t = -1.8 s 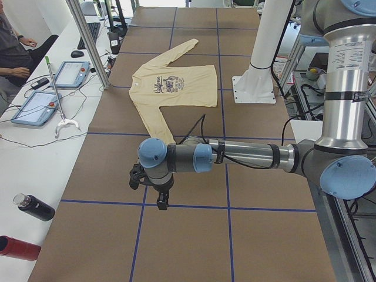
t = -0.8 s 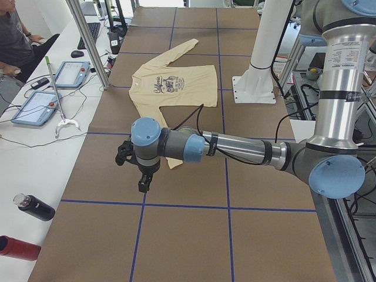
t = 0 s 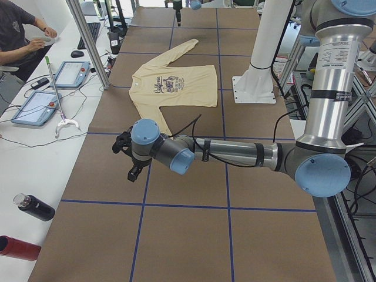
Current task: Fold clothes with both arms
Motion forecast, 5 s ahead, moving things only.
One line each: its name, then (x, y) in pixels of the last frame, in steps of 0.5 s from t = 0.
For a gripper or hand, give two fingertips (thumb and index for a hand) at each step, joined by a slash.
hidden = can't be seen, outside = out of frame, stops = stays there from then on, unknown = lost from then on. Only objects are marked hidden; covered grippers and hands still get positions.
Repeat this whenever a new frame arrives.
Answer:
hand on the left: (42, 41)/(45, 43) (58, 41)/(62, 43) (73, 42)/(78, 43) stops
hand on the right: (51, 35)/(55, 37) (61, 38)/(66, 40) (72, 41)/(77, 43) stops
robot's right gripper: (180, 27)/(179, 23) (182, 37)/(182, 33) (191, 40)/(192, 36) (195, 43)/(195, 37) (195, 45)/(196, 39) (195, 45)/(196, 40) (194, 45)/(194, 43) (190, 44)/(190, 44) (174, 37)/(174, 37) (158, 38)/(158, 38) (148, 48)/(148, 47)

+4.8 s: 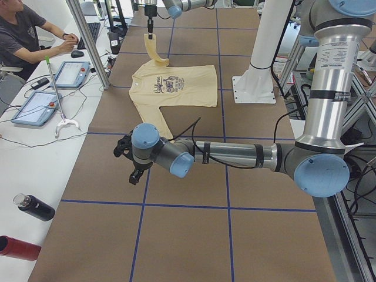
robot's left gripper: (137, 180)/(148, 163) (137, 185)/(148, 167) (136, 185)/(146, 168) (132, 178)/(142, 161) (134, 172)/(144, 154) (132, 167)/(141, 149) stops
robot's right gripper: (151, 40)/(151, 40) (148, 60)/(148, 60) (148, 73)/(148, 73) (150, 82)/(150, 81) (149, 85)/(149, 79) (148, 85)/(149, 78) (148, 87)/(149, 80) (148, 90)/(148, 85) (146, 92)/(146, 88) (148, 92)/(148, 92) (150, 96)/(150, 95)

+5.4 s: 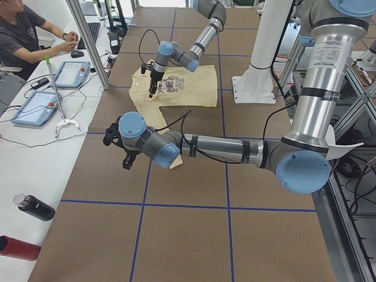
yellow long-sleeved shirt: (167, 95) (167, 95) (167, 95) (167, 95) (167, 95) (167, 95) (167, 95) (167, 95) (167, 94) (167, 90) (167, 87)
robot's left gripper: (130, 164)/(139, 146) (135, 158)/(142, 140) (158, 156)/(160, 140) (173, 163)/(173, 148) (175, 169)/(175, 155) (176, 170)/(176, 156) (174, 167)/(174, 159) (174, 157)/(174, 157) (172, 140)/(172, 139) (154, 98)/(154, 97) (156, 64)/(156, 63)
robot's right gripper: (150, 97)/(150, 93) (149, 93)/(149, 86) (151, 72)/(153, 65) (157, 52)/(159, 45) (158, 49)/(160, 42) (158, 48)/(160, 42) (158, 49)/(160, 42) (158, 49)/(160, 42) (160, 48)/(162, 42) (165, 38)/(166, 32) (170, 31)/(169, 24)

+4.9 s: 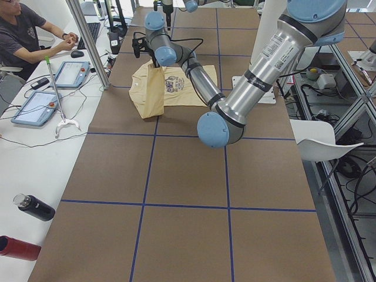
robot's left gripper: (155, 67)/(155, 66) (157, 58)/(157, 57) (154, 63)/(154, 62) (159, 68)/(159, 68) (167, 73)/(167, 73) (171, 67)/(172, 59) (172, 67)/(172, 54) (174, 69)/(174, 56) (184, 70)/(185, 56) (186, 69)/(188, 55) (186, 68)/(188, 54)
robot's right gripper: (170, 31)/(169, 25) (170, 30)/(170, 23) (170, 30)/(170, 24) (170, 31)/(170, 24) (170, 31)/(170, 25) (169, 32)/(169, 25) (168, 32)/(168, 26) (173, 37)/(174, 31) (190, 49)/(190, 43) (204, 61)/(203, 56) (213, 68)/(212, 62)

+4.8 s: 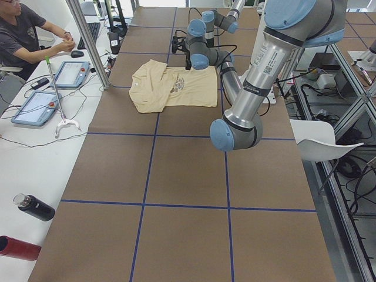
robot's left gripper: (186, 68)/(188, 54) (186, 69)/(188, 54) (186, 68)/(188, 54) (186, 68)/(187, 54) (186, 69)/(187, 55) (187, 74)/(188, 60) (199, 89)/(199, 76) (207, 102)/(207, 91) (208, 108)/(208, 97) (212, 109)/(211, 99) (214, 109)/(213, 100)
robot's right gripper: (210, 65)/(209, 60) (214, 69)/(213, 64) (214, 69)/(213, 65) (214, 69)/(214, 66) (214, 68)/(214, 68) (215, 67)/(215, 67) (212, 66)/(212, 66) stops

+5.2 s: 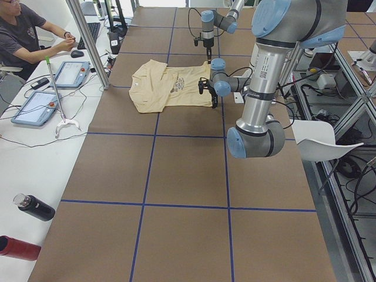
yellow long-sleeved shirt: (168, 87) (169, 87) (170, 86) (171, 86) (174, 85) (173, 86) (168, 86) (165, 86) (162, 86) stops
robot's left gripper: (214, 108)/(213, 101) (214, 107)/(213, 103) (217, 103)/(217, 103) (220, 97)/(220, 97) (222, 99)/(222, 98) (220, 95)/(220, 95) (199, 87)/(199, 87) (176, 81)/(176, 81) (164, 83)/(164, 83) (157, 86)/(157, 86) (145, 95)/(145, 94)
robot's right gripper: (210, 65)/(210, 64) (209, 64)/(209, 64) (209, 64)/(209, 64) (211, 63)/(211, 63) (223, 60)/(223, 60) (219, 61)/(219, 61) (196, 53)/(196, 53) (178, 46)/(178, 46) (162, 45)/(162, 45) (150, 51)/(151, 51) (148, 54)/(148, 54)

